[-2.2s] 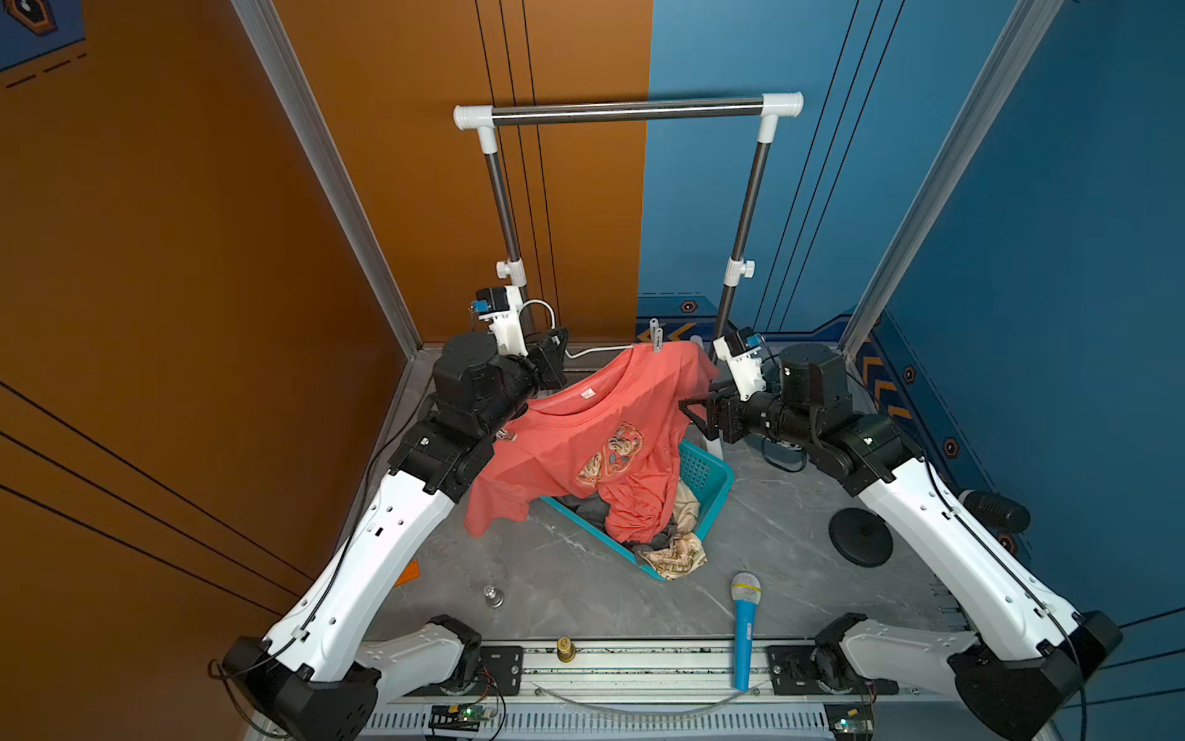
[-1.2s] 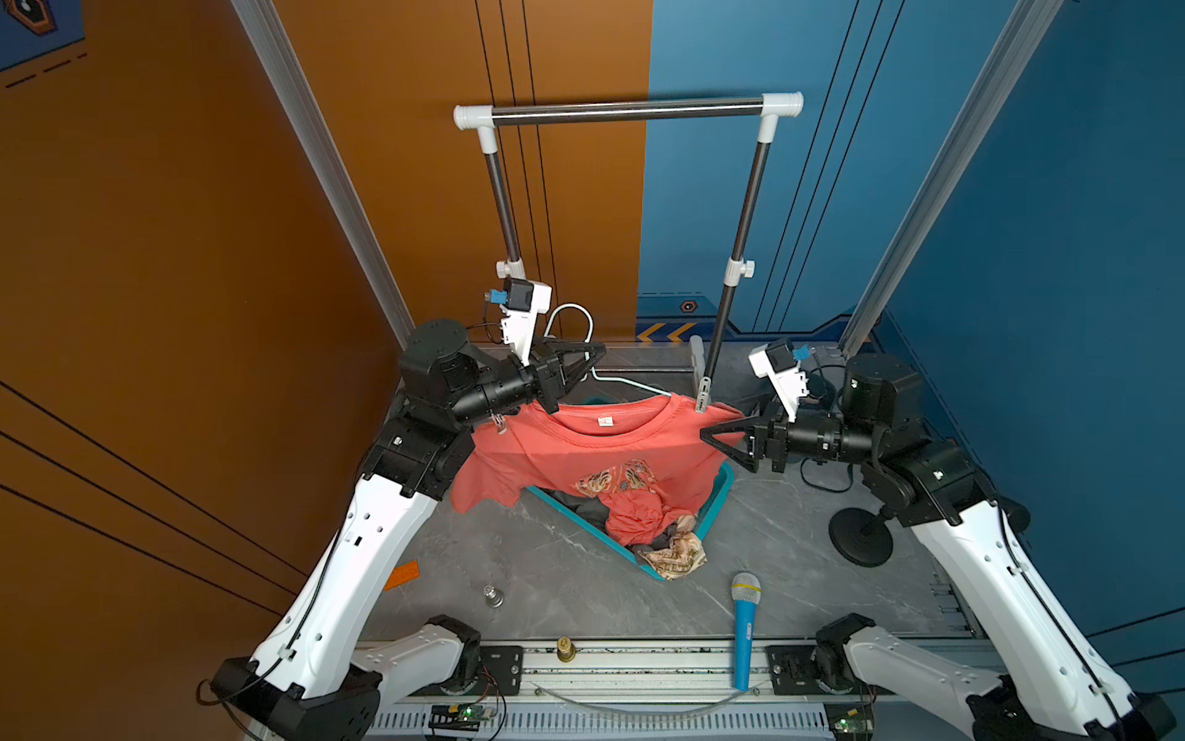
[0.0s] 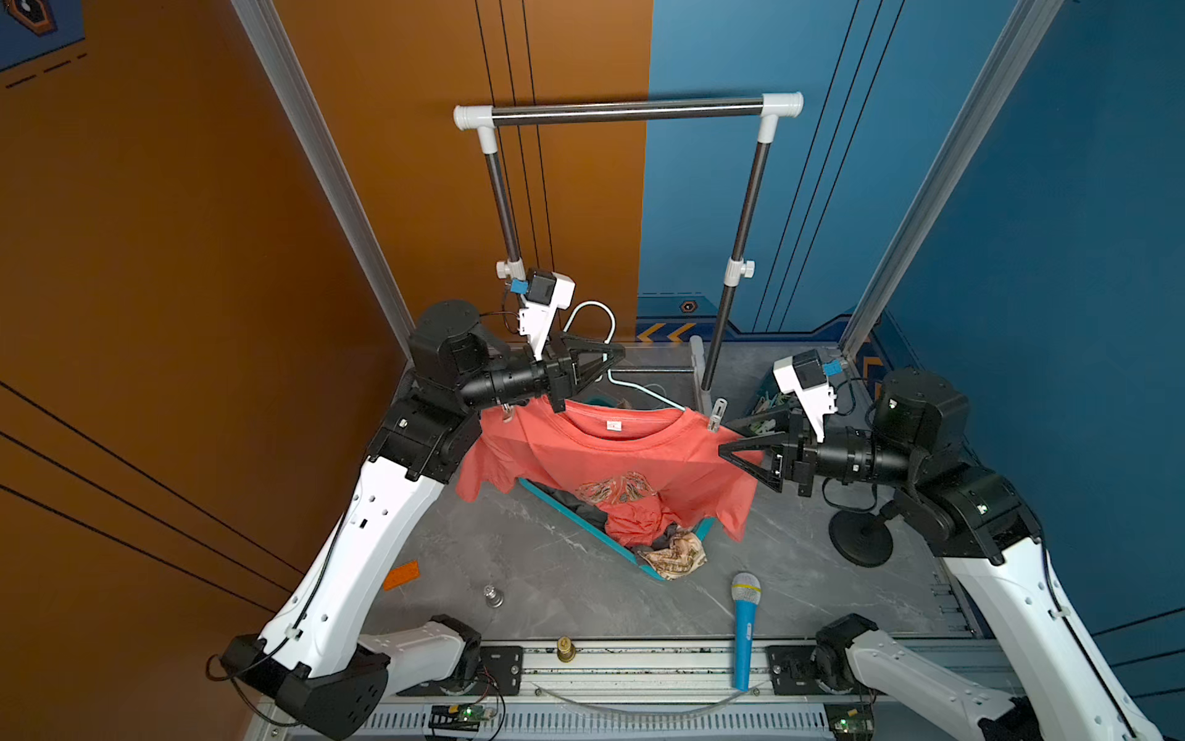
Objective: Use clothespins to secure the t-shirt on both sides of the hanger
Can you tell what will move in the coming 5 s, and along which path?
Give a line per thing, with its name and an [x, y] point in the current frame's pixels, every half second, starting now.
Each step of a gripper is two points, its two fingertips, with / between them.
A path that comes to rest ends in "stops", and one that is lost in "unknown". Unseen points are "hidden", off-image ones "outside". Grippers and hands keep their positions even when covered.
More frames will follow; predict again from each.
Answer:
coral t-shirt: [613, 465] [613, 465] [622, 463] [631, 453] [638, 447] [665, 397] [686, 344] [684, 318] [688, 309] stops
pale mint wire hanger: [609, 382] [609, 382] [624, 376] [636, 359] [644, 350] [678, 281] [704, 206] [702, 172] stops
pink clothespin: [506, 411] [506, 408] [522, 406] hidden [539, 337] [591, 266] [642, 189] [652, 156] [651, 157] [633, 162] [634, 162]
grey clothespin: [717, 415] [718, 419] [731, 417] [743, 405] [752, 400] [767, 340] [771, 270] [756, 229] [765, 233] [775, 236] [777, 235]
robot's left gripper: [623, 351]/[624, 353] [624, 349]/[625, 350] [606, 330]/[632, 356] [524, 324]/[566, 336] [538, 350]/[577, 357] [490, 338]/[538, 344] [477, 347]/[527, 350] [479, 353]/[530, 356] [485, 354]/[535, 355] [483, 382]/[532, 376] [484, 441]/[528, 424]
robot's right gripper: [719, 449]/[725, 428] [698, 458]/[700, 450] [710, 456]/[710, 455] [721, 442]/[721, 441] [725, 442]/[725, 441] [746, 381]/[746, 380] [752, 283]/[754, 282] [738, 251]/[740, 251] [738, 281]/[759, 278] [758, 374]/[806, 365] [699, 445]/[737, 427]

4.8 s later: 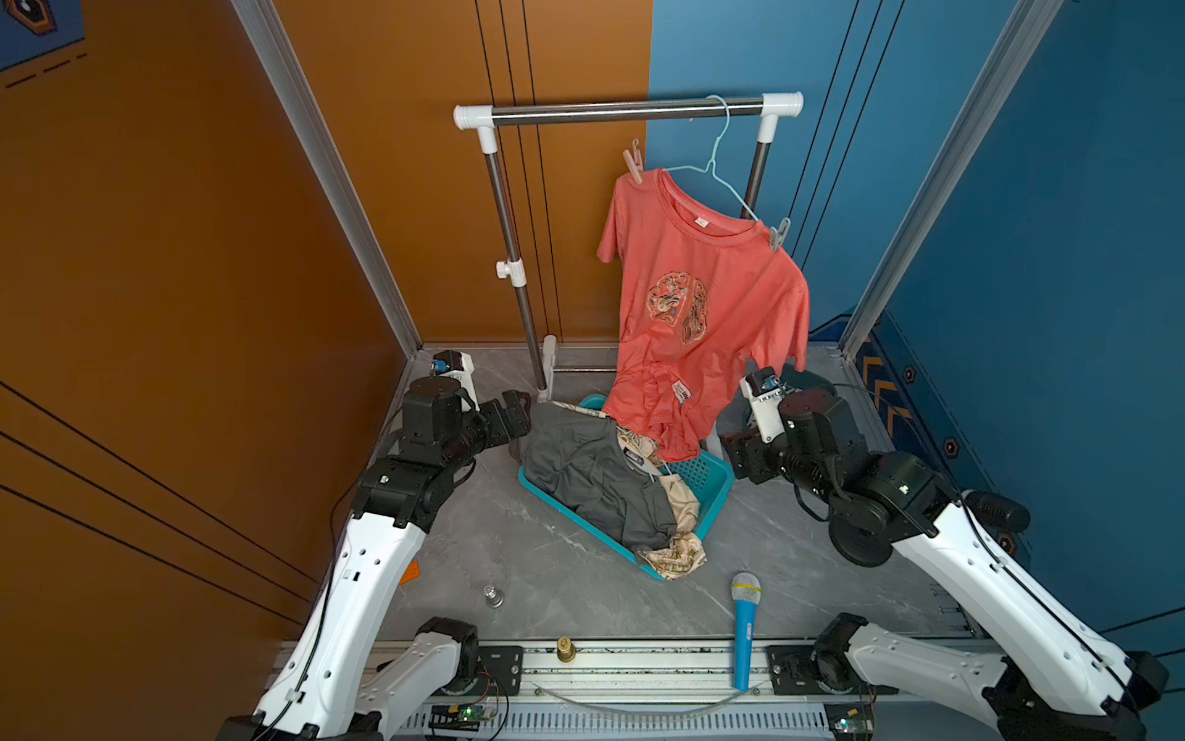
coral t-shirt: [693, 304] [691, 304] [691, 304] [693, 302] [697, 290] [697, 281] [692, 276] [695, 278] [703, 288] stops
robot's left gripper: [481, 411]/[527, 398] [490, 460]/[532, 441] [511, 476]/[552, 459] [522, 473]/[556, 459] [531, 473]/[544, 467] [512, 481]/[523, 476] [502, 489]/[510, 485] [501, 492]/[509, 488] [500, 494]/[508, 490] [487, 493]/[519, 477] [497, 476]/[538, 456]
robot's right gripper: [722, 438]/[764, 421] [674, 447]/[708, 436] [664, 440]/[687, 437] [673, 426]/[674, 426] [675, 348]/[676, 348] [673, 309]/[674, 309] [635, 329]/[636, 329] [660, 282]/[661, 282] [656, 352]/[678, 351] [688, 367]/[717, 369] [712, 436]/[740, 438]

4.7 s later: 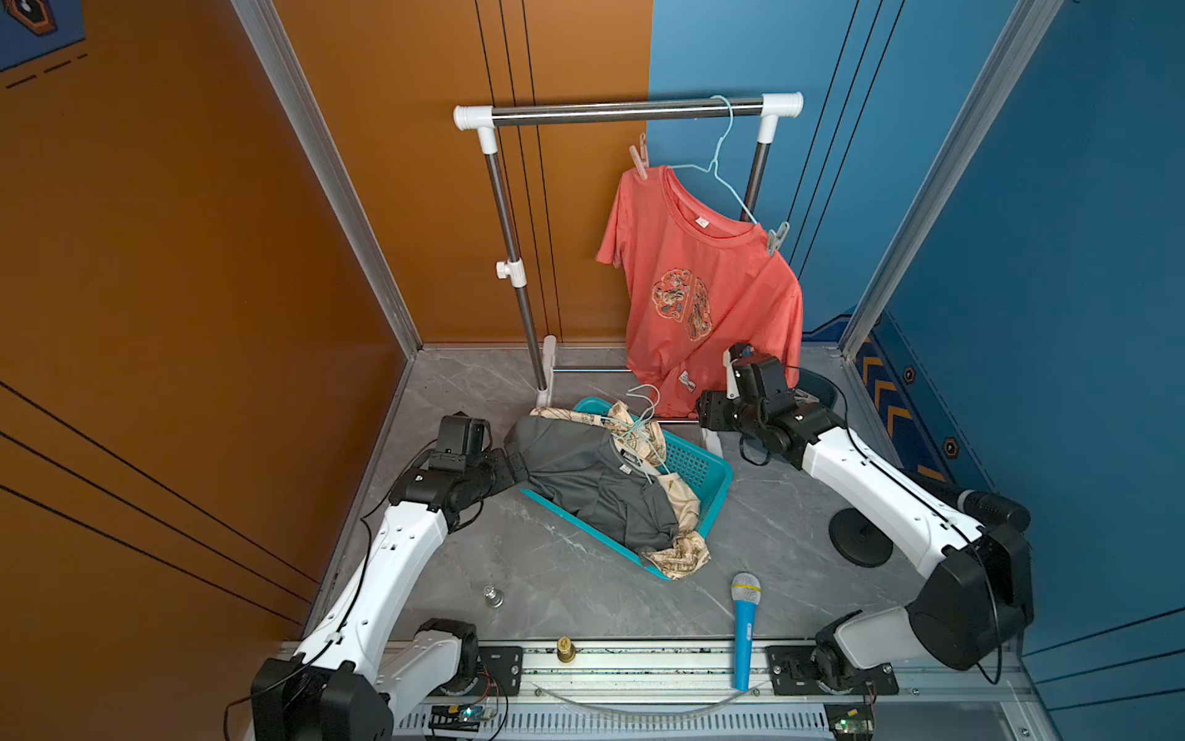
white wire hanger: [626, 446] [627, 446] [626, 449] [611, 451] [596, 450] stops
light blue wire hanger: [633, 428] [635, 428] [632, 429] [613, 431] [594, 430] stops
robot's left gripper: [480, 483]/[523, 462] [518, 475]/[558, 459] [528, 494]/[546, 486] [490, 523]/[515, 508] [474, 490]/[521, 466] [473, 445]/[524, 428] [495, 432]/[544, 421] stops
robot's right gripper: [697, 403]/[728, 404] [711, 451]/[739, 452] [710, 474]/[737, 477] [674, 469]/[699, 470] [705, 430]/[735, 430] [782, 443]/[790, 446] [772, 421]/[784, 424] [783, 410]/[802, 416] [791, 415]/[803, 419] [791, 416]/[797, 418] [797, 407]/[803, 410]

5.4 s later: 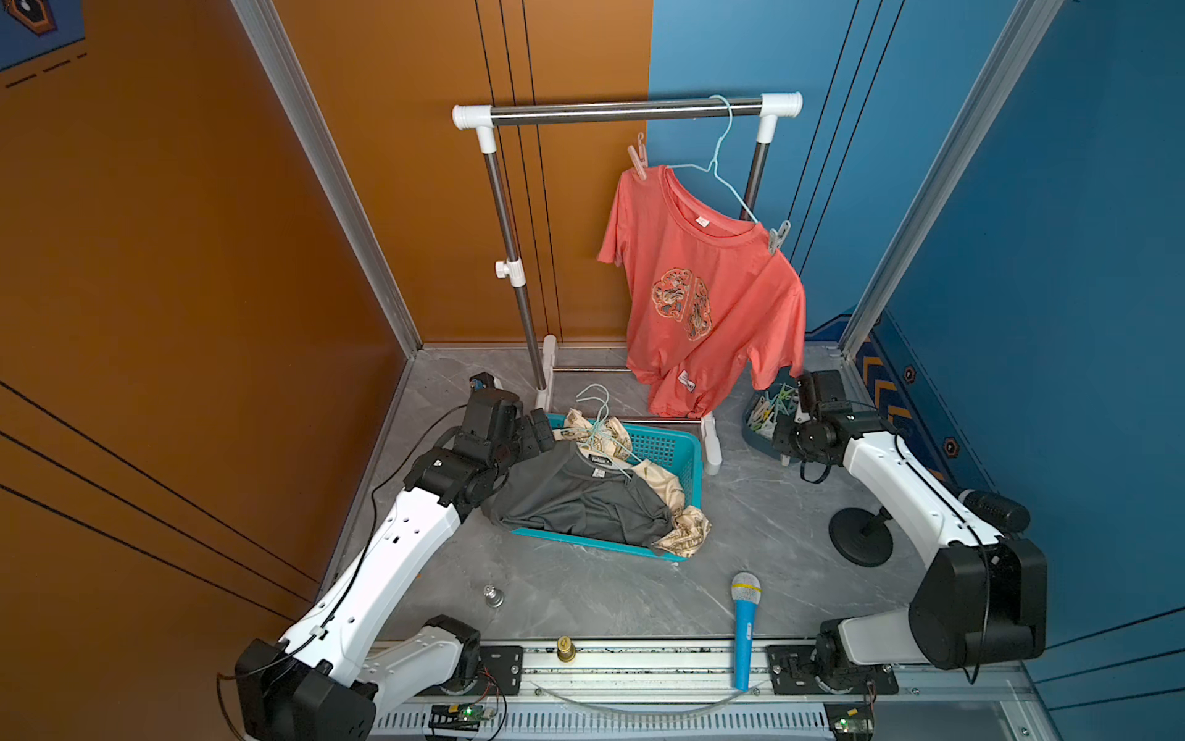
robot's left gripper: [501, 438]/[548, 422] [531, 437]/[578, 426] [539, 437]/[585, 427] [575, 439]/[606, 437] [595, 434]/[609, 434] [595, 437]/[605, 439] [593, 431]/[604, 434] [594, 435]/[599, 437] [594, 417]/[596, 418] [592, 424]/[594, 424] [573, 446]/[575, 446]
robot's right gripper: [783, 442]/[789, 444] [767, 489]/[773, 491] [743, 496]/[766, 499] [747, 452]/[762, 454] [762, 460]/[775, 463] [769, 465]/[782, 468] stops

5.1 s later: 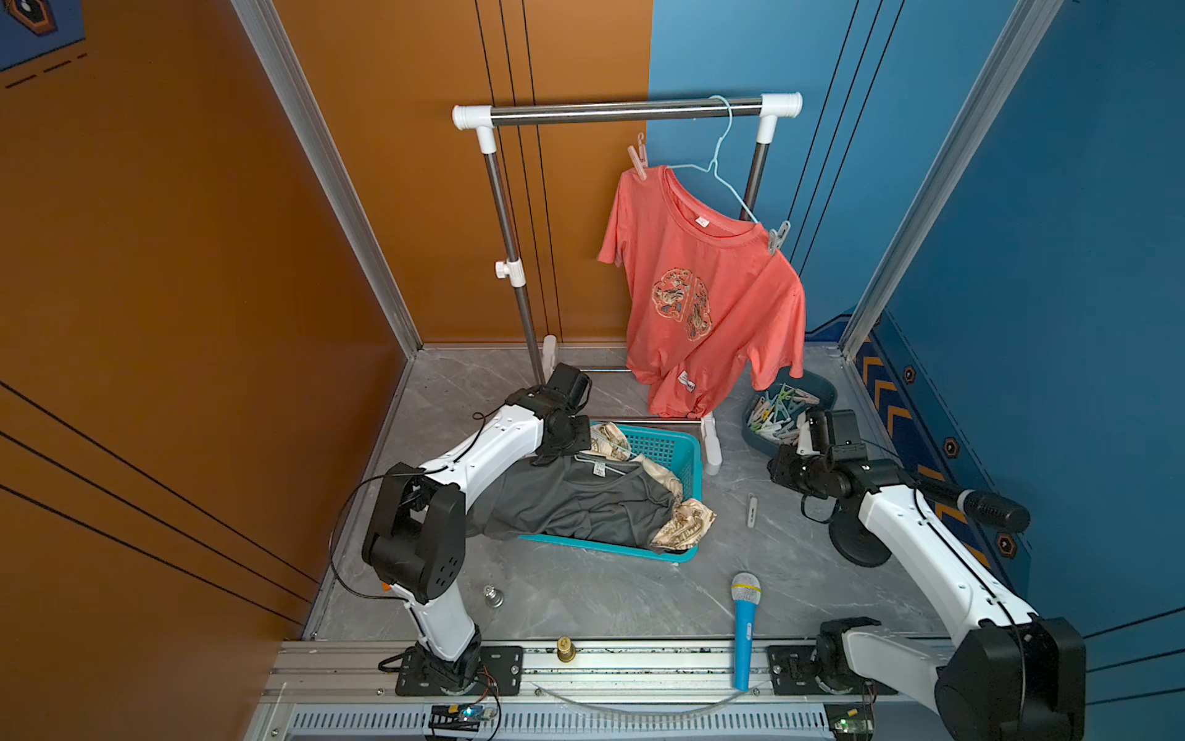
teal laundry basket: [607, 487] [627, 490] [646, 492] [652, 493] [649, 492] [645, 491] [639, 489] stops
dark grey t-shirt: [574, 498] [592, 498] [609, 497] [619, 493] [619, 488] [613, 487] [613, 487] [609, 487] stops
beige patterned garment: [633, 484] [649, 485] [664, 487] [671, 485] [669, 483] [662, 482] [659, 482] [655, 482] [646, 481] [643, 480] [637, 477]
white wire hanger: [596, 450] [615, 448] [635, 446] [646, 436] [647, 429] [640, 430] [639, 430] [635, 430] [628, 433] stops
light blue wire hanger: hidden hidden hidden hidden [639, 421] [633, 421] [631, 422] [628, 421] [619, 421] [615, 421] [607, 422]
robot's left gripper: [572, 445]/[574, 444] [597, 433]/[599, 433] [627, 425]/[629, 425] [645, 420]/[647, 420] [651, 403]/[653, 402] [640, 411]/[642, 410] [640, 412]/[642, 412] [634, 413]/[636, 412] [617, 422]/[625, 419] [609, 424]/[639, 410] [582, 411]/[613, 393]
robot's right gripper: [769, 466]/[781, 471] [768, 469]/[781, 474] [772, 473]/[784, 478] [762, 475]/[773, 480] [744, 484]/[754, 488] [734, 487]/[745, 490] [733, 491]/[743, 494] [731, 489]/[741, 492] [726, 477]/[735, 480] [707, 438]/[731, 442] [637, 446]/[654, 440]

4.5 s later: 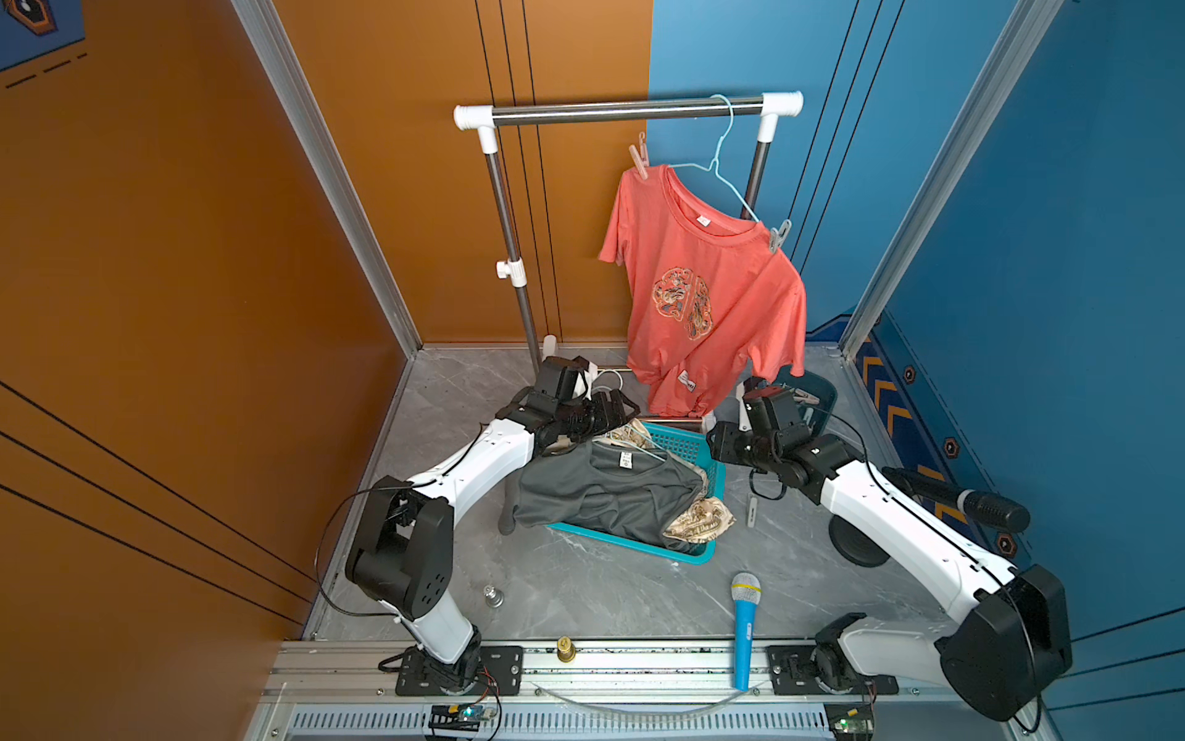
dark grey t-shirt: [602, 493] [602, 493] [602, 493] [604, 491] [613, 487] [625, 482] stops
beige patterned garment: [643, 480] [637, 477] [635, 476] [637, 475] [645, 472] [655, 469] [659, 470] [659, 465] stops
white wire hanger: [624, 433] [620, 437] [618, 439] [622, 437] [633, 429] [649, 417] [635, 412] [629, 407] [625, 401] [619, 401] [615, 406]
robot's left gripper: [609, 424]/[639, 410] [582, 411]/[613, 393] [539, 435]/[570, 413] [540, 450]/[575, 431] [542, 448]/[577, 431] [539, 451]/[574, 434] [534, 450]/[573, 431] [520, 415]/[561, 397] [545, 391]/[582, 386] [603, 383]/[624, 385] [622, 376]/[638, 377]
robot's right gripper: [707, 438]/[731, 442] [637, 446]/[654, 440] [599, 437]/[611, 432] [598, 432]/[602, 432] [621, 414]/[623, 415] [653, 404]/[656, 405] [631, 399]/[633, 399] [628, 390]/[630, 390] [623, 384]/[624, 383] [611, 394]/[612, 393] [607, 401]/[608, 400]

